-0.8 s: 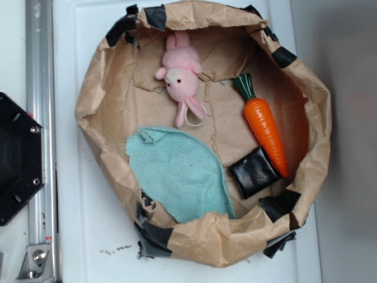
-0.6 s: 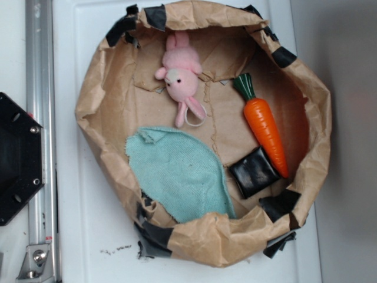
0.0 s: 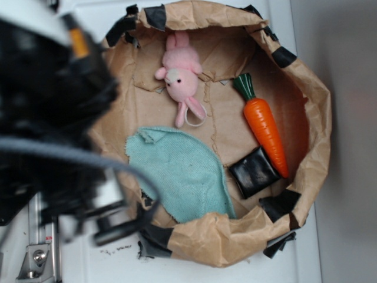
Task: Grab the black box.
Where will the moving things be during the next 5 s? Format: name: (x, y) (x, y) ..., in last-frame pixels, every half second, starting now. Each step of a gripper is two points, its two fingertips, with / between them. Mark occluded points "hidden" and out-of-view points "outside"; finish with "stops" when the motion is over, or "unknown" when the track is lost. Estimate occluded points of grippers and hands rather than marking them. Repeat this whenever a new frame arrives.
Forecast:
black box: (254, 172) (254, 172) (254, 172) (254, 172) (254, 172) hidden hidden hidden hidden (266, 179) (266, 179)
orange toy carrot: (263, 126) (263, 126) (263, 126) (263, 126) (263, 126) (265, 126) (268, 124) hidden hidden (253, 134) (253, 134)
robot gripper: (97, 192)/(68, 121) (195, 177)/(168, 113) (210, 179)/(185, 116) (225, 176)/(203, 119) (240, 169)/(222, 120) (253, 174)/(237, 129) (263, 187)/(250, 144) (269, 192)/(258, 154) (273, 193)/(265, 163) (236, 201)/(228, 172) (202, 182)/(188, 139)

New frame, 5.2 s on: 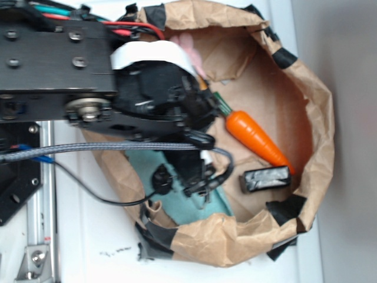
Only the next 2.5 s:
black box: (266, 179) (266, 179) (266, 179) hidden (249, 165) (214, 112)
robot gripper: (191, 171)/(174, 121) (244, 180)/(229, 133) (262, 196)/(253, 159) (261, 191)/(255, 167) (241, 178)/(236, 154) (211, 126)/(204, 101)

